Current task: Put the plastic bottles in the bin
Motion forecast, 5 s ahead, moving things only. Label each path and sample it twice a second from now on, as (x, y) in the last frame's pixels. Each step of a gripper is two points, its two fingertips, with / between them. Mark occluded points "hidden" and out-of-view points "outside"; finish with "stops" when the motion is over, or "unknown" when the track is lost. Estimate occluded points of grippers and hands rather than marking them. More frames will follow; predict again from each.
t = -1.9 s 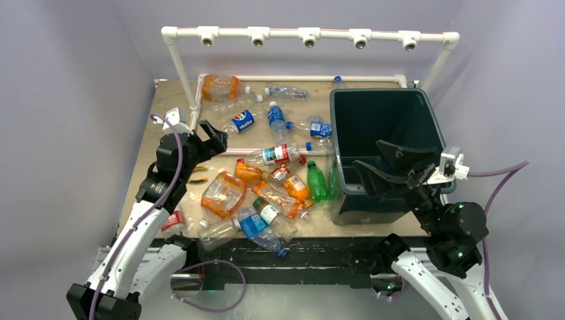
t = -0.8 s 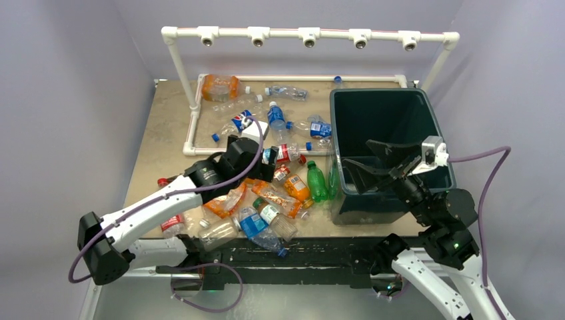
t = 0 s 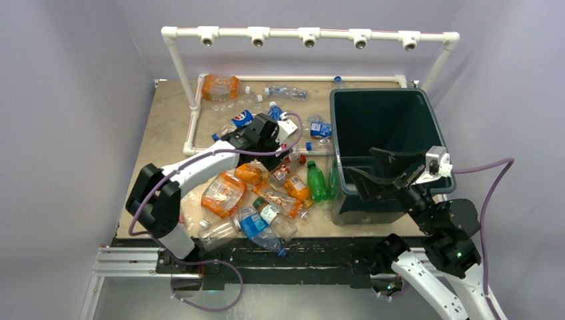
clear bottle with red label: (272, 155) (270, 154) (268, 152) hidden (246, 90) (307, 87) (340, 100) (351, 108) (385, 95) (389, 104) (358, 145)
robot's left gripper: (259, 143)/(275, 161) (269, 145)/(281, 162) (273, 152)/(279, 161) (264, 114)/(273, 123) (243, 89)/(255, 98) (297, 66)/(300, 73) (347, 95)/(351, 104) (352, 106)/(355, 116) (323, 110)/(334, 133) (247, 122)/(271, 133) (223, 151)/(252, 155)
robot's right gripper: (349, 164)/(369, 147) (353, 166)/(374, 150) (355, 166)/(376, 149) (359, 162)/(380, 145) (341, 156)/(357, 131) (334, 152)/(345, 122) (356, 148)/(376, 123) (338, 141)/(351, 122) (363, 126)/(373, 117) (371, 124)/(384, 125) (363, 126)/(389, 130)

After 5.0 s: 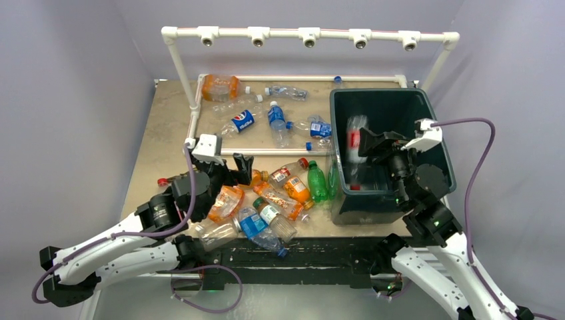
clear bottle with red label: (356, 149) (348, 170) stops
crushed bottle with orange label: (281, 202) (281, 202) (281, 202) (281, 202) (281, 203) (282, 204) (280, 185) (277, 160) (275, 135) (294, 133) (298, 133)
clear bottle with green cap: (275, 220) (275, 220) (275, 220) (275, 220) (275, 220) (275, 221) (275, 221) (275, 220) (275, 219) (281, 215) (288, 210)
robot's left gripper: (222, 151)/(251, 155) (202, 162)/(232, 156) (249, 187)/(274, 186) (261, 188)/(275, 181) (253, 192)/(266, 182) (260, 188)/(264, 185) (257, 176)/(257, 176) (256, 143)/(256, 143) (250, 114)/(251, 115) (274, 112)/(274, 112) (280, 110)/(280, 111)
robot's right gripper: (363, 127)/(389, 131) (344, 145)/(366, 129) (342, 161)/(362, 141) (346, 163)/(365, 142) (345, 165)/(365, 145) (346, 165)/(365, 145) (346, 164)/(366, 145) (345, 165)/(363, 141) (324, 157)/(334, 129) (309, 154)/(310, 126) (298, 149)/(297, 125)

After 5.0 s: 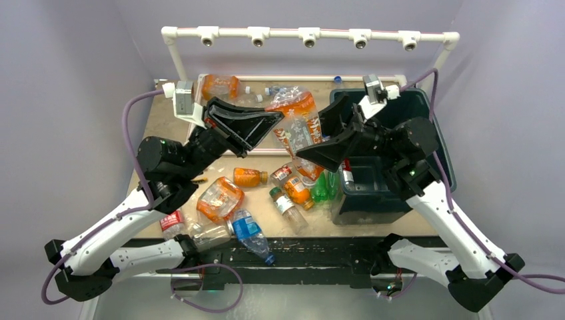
clear bottle with red label: (348, 172) (348, 172) (348, 172) (348, 172) (348, 172) (348, 172) (366, 175) stops
crushed bottle with orange label: (298, 133) (304, 133) (375, 111) (397, 115) (391, 126) (355, 164) (349, 176) stops
robot's left gripper: (280, 110)/(280, 111) (284, 106)/(288, 116) (221, 108)/(236, 118) (210, 138)/(237, 135) (210, 147)/(236, 146) (209, 149)/(236, 150) (211, 150)/(238, 151) (221, 153)/(248, 156) (247, 176)/(270, 175) (267, 203)/(287, 195) (269, 204)/(287, 193)
robot's right gripper: (297, 149)/(296, 125) (293, 147)/(293, 136) (367, 109)/(375, 101) (385, 108)/(397, 109) (374, 123)/(385, 124) (358, 130)/(381, 132) (356, 130)/(384, 128) (341, 167)/(358, 140) (342, 179)/(358, 150) stops

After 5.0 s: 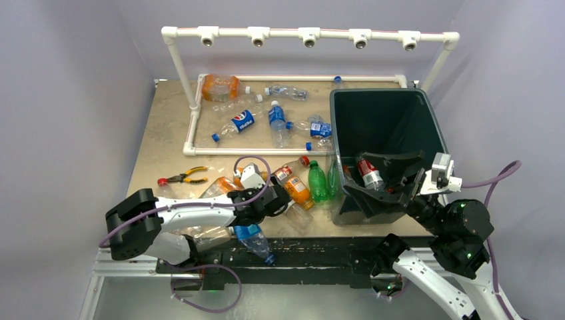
clear bottle with green cap: (290, 210) (290, 210) (289, 212) (284, 191) (268, 161) (291, 181) (296, 182) (298, 177) (299, 176) (301, 174) (330, 157)
robot's left gripper: (269, 203)/(287, 192) (272, 205)/(287, 196) (274, 203)/(286, 196) (271, 172)/(285, 170) (264, 136)/(279, 148) (297, 160)/(304, 180) (301, 161)/(307, 181) (303, 155)/(310, 175) (306, 152)/(314, 171) (306, 151)/(314, 170) (276, 135)/(295, 166)
robot's right gripper: (345, 179)/(361, 152) (346, 179)/(362, 153) (346, 179)/(362, 153) (350, 178)/(367, 150) (334, 157)/(350, 130) (308, 147)/(320, 123) (304, 151)/(310, 126) (296, 154)/(302, 135) (292, 154)/(296, 142) (296, 151)/(299, 142) (332, 127)/(338, 117)

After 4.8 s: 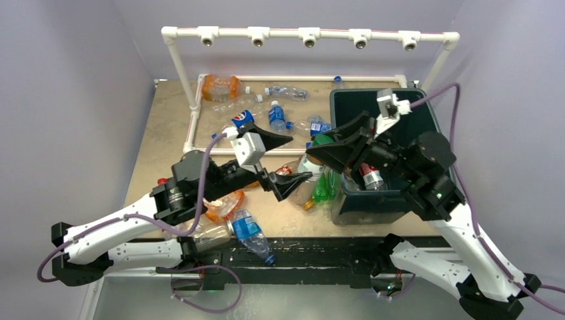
clear bottle with green cap: (310, 170) (370, 132) (375, 130) (364, 145) (362, 169) (364, 181) stops
robot's left gripper: (294, 139)/(311, 171) (241, 132)/(266, 156) (229, 142)/(259, 157) (217, 147)/(247, 158) (215, 148)/(246, 157) (216, 149)/(248, 156) (235, 155)/(263, 166) (247, 165)/(272, 168) (271, 188)/(295, 184) (278, 191)/(300, 182) (280, 190)/(298, 181)
robot's right gripper: (309, 145)/(313, 136) (422, 102)/(432, 97) (381, 107)/(394, 109) (366, 117)/(378, 119) (356, 122)/(381, 123) (344, 146)/(362, 126) (329, 165)/(343, 140) (334, 170)/(348, 145) (336, 168)/(351, 145) stops

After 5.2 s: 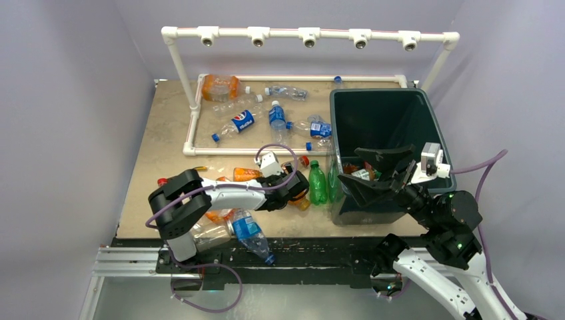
small orange juice bottle: (296, 194) (293, 188) (265, 158) (264, 142) (278, 135) (283, 132) (285, 132) (334, 110) (377, 95) (397, 99) (374, 115)
robot's left gripper: (281, 190)/(297, 181) (283, 181)/(300, 174) (240, 136)/(260, 136) (260, 122)/(277, 130) (276, 114)/(291, 125) (277, 111)/(291, 122) (277, 112)/(290, 122) (217, 119)/(244, 125) (198, 144)/(230, 146) stops
robot's right gripper: (339, 170)/(354, 148) (338, 170)/(354, 148) (334, 165)/(347, 140) (297, 156)/(304, 134) (294, 157)/(296, 133) (284, 159)/(284, 145) (286, 154)/(286, 145) (345, 123)/(353, 113) (368, 106)/(380, 105) (380, 112)/(393, 113) (361, 128)/(373, 129)

